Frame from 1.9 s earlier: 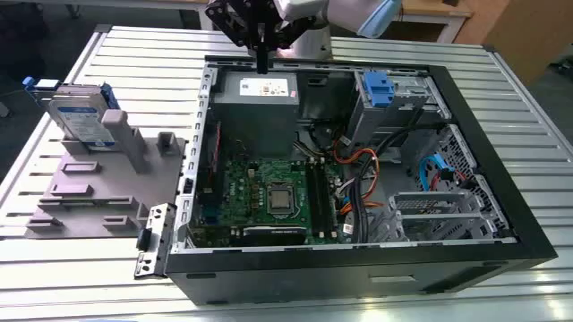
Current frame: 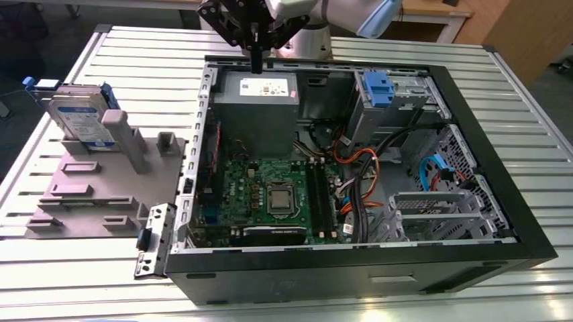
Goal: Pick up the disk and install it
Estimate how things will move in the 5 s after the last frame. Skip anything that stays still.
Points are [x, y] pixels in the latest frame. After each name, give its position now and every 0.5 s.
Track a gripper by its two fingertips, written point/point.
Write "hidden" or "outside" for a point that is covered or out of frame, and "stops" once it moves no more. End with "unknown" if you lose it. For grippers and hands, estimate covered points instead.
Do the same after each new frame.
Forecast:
black robot gripper: [254, 72]/[260, 72] [252, 72]/[258, 72] [250, 72]/[256, 72] [248, 72]/[253, 72] [248, 72]/[253, 72] [247, 72]/[252, 72] [245, 72]/[251, 72] [244, 72]/[250, 72] [244, 72]/[249, 72] [241, 72]/[247, 72] [237, 72]/[242, 72]

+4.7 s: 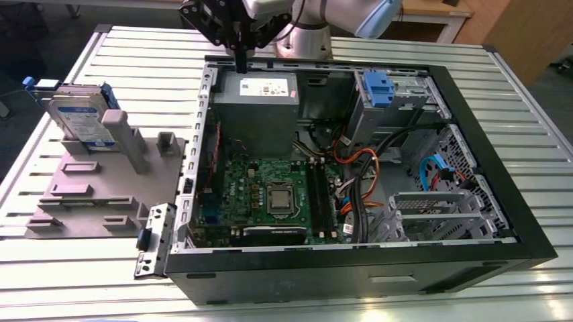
black robot gripper: [239, 72]/[244, 72] [235, 72]/[240, 72] [232, 72]/[237, 72] [230, 72]/[236, 72] [229, 72]/[234, 72] [227, 72]/[233, 72] [226, 72]/[231, 72] [221, 72]/[227, 72] [214, 72]/[220, 72] [204, 72]/[209, 72] [194, 72]/[199, 72]

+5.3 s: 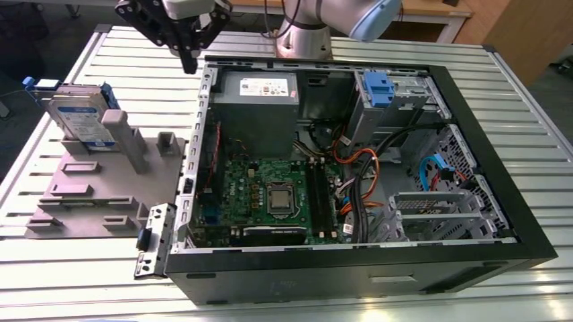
black robot gripper: [188, 72]/[193, 72] [178, 73]/[183, 73] [168, 73]/[174, 73] [160, 74]/[166, 73] [152, 74]/[157, 73] [146, 74]/[152, 73] [144, 74]/[149, 73] [144, 74]/[149, 73] [140, 75]/[145, 74] [134, 75]/[140, 74] [129, 75]/[134, 74]

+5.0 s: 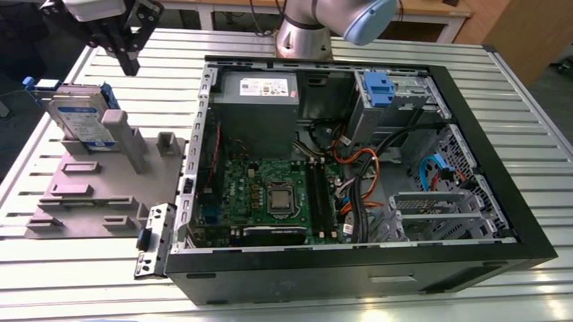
black robot gripper: [129, 75]/[134, 74] [117, 75]/[122, 75] [107, 75]/[112, 75] [98, 76]/[104, 75] [90, 75]/[95, 74] [81, 74]/[87, 73] [74, 74]/[79, 73] [69, 74]/[74, 73] [64, 75]/[69, 74] [59, 75]/[64, 74] [59, 76]/[64, 75]

